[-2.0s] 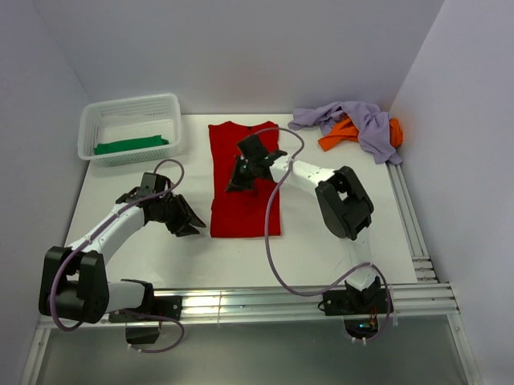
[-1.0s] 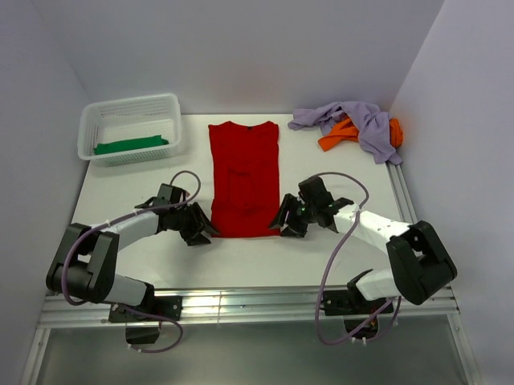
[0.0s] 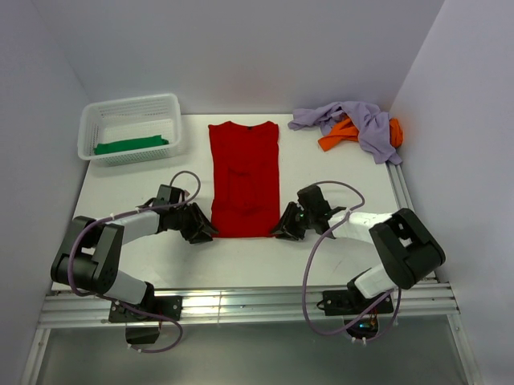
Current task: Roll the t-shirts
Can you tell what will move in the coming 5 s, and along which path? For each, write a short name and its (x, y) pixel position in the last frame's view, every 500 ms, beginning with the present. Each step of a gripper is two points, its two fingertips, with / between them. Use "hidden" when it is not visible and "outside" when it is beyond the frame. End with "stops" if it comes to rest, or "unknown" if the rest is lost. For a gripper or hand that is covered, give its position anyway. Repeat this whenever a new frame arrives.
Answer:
red t-shirt: (246, 181) (246, 181) (246, 181) (246, 181) (246, 181) (246, 181) (246, 181) (251, 188) (255, 191) (255, 186) (255, 184)
robot's left gripper: (212, 238)/(218, 232) (214, 238)/(218, 234) (217, 236)/(217, 236) (215, 238)/(219, 234) (206, 240)/(213, 235) (207, 233)/(214, 229) (215, 231)/(217, 230) (220, 236)/(220, 236) (223, 235)/(223, 235) (223, 224)/(223, 224) (223, 204)/(223, 204)
robot's right gripper: (271, 232)/(276, 235) (274, 234)/(274, 234) (272, 231)/(278, 235) (275, 231)/(281, 235) (273, 234)/(280, 237) (273, 231)/(278, 233) (277, 232)/(277, 232) (282, 241)/(282, 241) (287, 244)/(287, 244) (288, 223)/(288, 223) (285, 206)/(285, 206)

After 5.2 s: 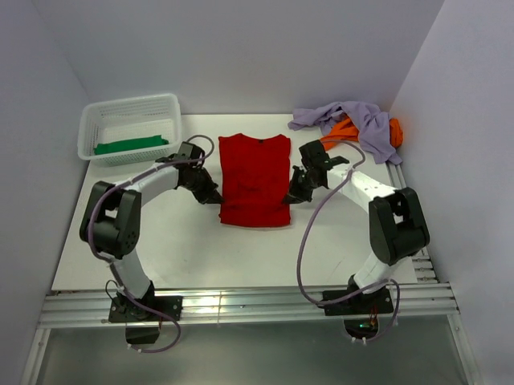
robot's left gripper: (225, 202)/(225, 202) (225, 198)/(227, 196) (215, 187)/(225, 179) (239, 195)/(246, 191) (234, 218)/(239, 214) (226, 202)/(235, 196) (218, 223)/(235, 219) (212, 224)/(229, 221) (215, 220)/(230, 219) (223, 218)/(229, 218) (228, 217)/(228, 217)
robot's right gripper: (284, 202)/(284, 202) (283, 195)/(288, 198) (285, 181)/(286, 182) (266, 199)/(266, 199) (263, 221)/(263, 221) (268, 204)/(272, 207) (285, 221)/(293, 222) (289, 222)/(298, 223) (282, 219)/(291, 220) (282, 216)/(284, 216) (284, 220)/(284, 220)

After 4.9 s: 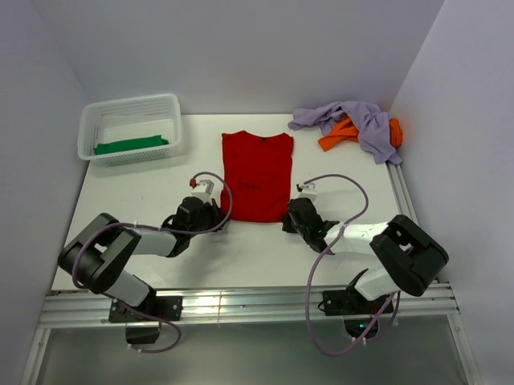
red t-shirt: (257, 179) (264, 192) (269, 199) (272, 195) (273, 190) (273, 188) (272, 185) stops
robot's left gripper: (228, 217)/(228, 217) (228, 225)/(228, 225) (234, 224)/(234, 224) (239, 211)/(239, 211) (243, 194)/(243, 194) (246, 188)/(246, 188) (246, 183)/(248, 181) (238, 171)/(247, 165) (253, 188)/(256, 186) (247, 193)/(249, 192) (227, 181)/(239, 176)
robot's right gripper: (284, 218)/(284, 218) (287, 234)/(287, 234) (287, 247)/(287, 247) (294, 235)/(294, 235) (296, 215)/(296, 215) (300, 209)/(300, 209) (297, 196)/(310, 204) (299, 185)/(299, 185) (282, 199)/(282, 199) (282, 199)/(282, 199) (289, 183)/(298, 188)

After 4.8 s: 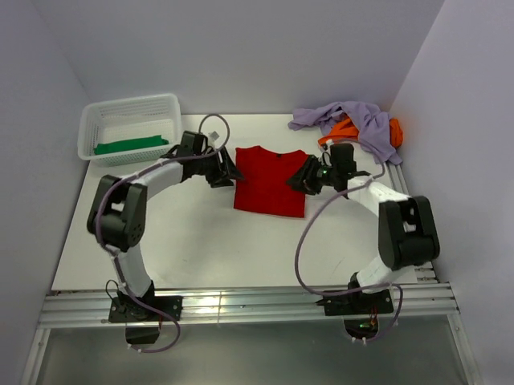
red t-shirt: (271, 182) (271, 182) (271, 182) (271, 182) (271, 182) (271, 182) (271, 182) (271, 182) (271, 187) (274, 200) (278, 201)
robot's left gripper: (234, 184)/(243, 178) (224, 203)/(238, 201) (225, 204)/(239, 203) (231, 203)/(241, 202) (228, 209)/(239, 210) (231, 207)/(240, 208) (233, 207)/(241, 208) (236, 203)/(239, 204) (238, 206)/(238, 206) (239, 214)/(239, 214) (243, 211)/(243, 211)
robot's right gripper: (286, 182)/(291, 187) (287, 204)/(301, 206) (296, 219)/(311, 222) (296, 212)/(307, 216) (298, 213)/(308, 216) (297, 210)/(306, 213) (296, 212)/(304, 214) (296, 214)/(299, 214) (297, 214)/(297, 214) (300, 232)/(300, 232) (308, 227)/(308, 227)

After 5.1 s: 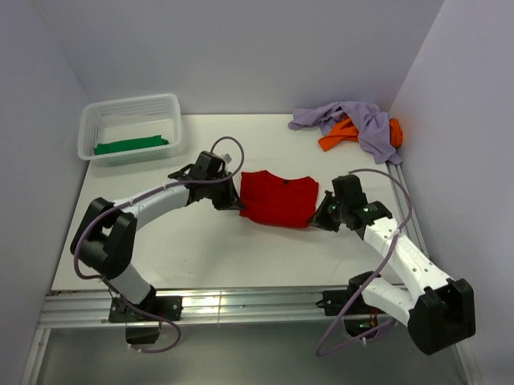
red t-shirt: (279, 201) (284, 185) (287, 173) (289, 165) (289, 165) (289, 165) (288, 168) (273, 194) (242, 238) stops
robot's left gripper: (244, 207)/(244, 207) (250, 182)/(250, 182) (257, 164)/(257, 164) (260, 155)/(265, 148) (242, 143)/(252, 129) (264, 143)/(268, 139) (269, 161)/(272, 158) (255, 176)/(257, 174) (235, 179)/(238, 178) (191, 199)/(197, 195) (172, 201)/(178, 192)
robot's right gripper: (309, 222)/(309, 222) (311, 205)/(311, 205) (316, 186)/(316, 186) (318, 172)/(322, 178) (326, 158)/(331, 163) (296, 158)/(296, 158) (290, 168)/(290, 168) (265, 200)/(265, 200) (253, 234)/(253, 234) (221, 219)/(238, 219) (205, 258)/(228, 244)

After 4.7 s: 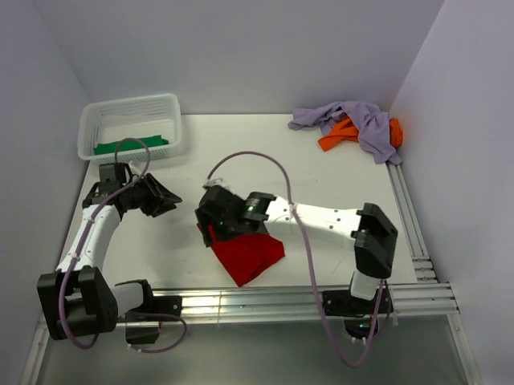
red t-shirt: (240, 241) (240, 241) (240, 241) (241, 241) (245, 236) (244, 231) stops
robot's left gripper: (176, 205)/(181, 199) (172, 201)/(178, 192) (170, 201)/(177, 191) (169, 202)/(176, 192) (171, 207)/(178, 197) (193, 215)/(201, 204) (206, 220)/(216, 208) (213, 213)/(226, 204) (219, 211)/(220, 211) (220, 210)/(221, 209) (224, 211)/(224, 211)
robot's right gripper: (206, 240)/(227, 233) (216, 260)/(236, 245) (213, 258)/(231, 244) (226, 250)/(226, 250) (231, 245)/(232, 245) (227, 237)/(227, 237) (226, 239)/(226, 239) (226, 239)/(226, 239) (227, 237)/(229, 237) (231, 224)/(249, 219) (211, 249)/(232, 231)

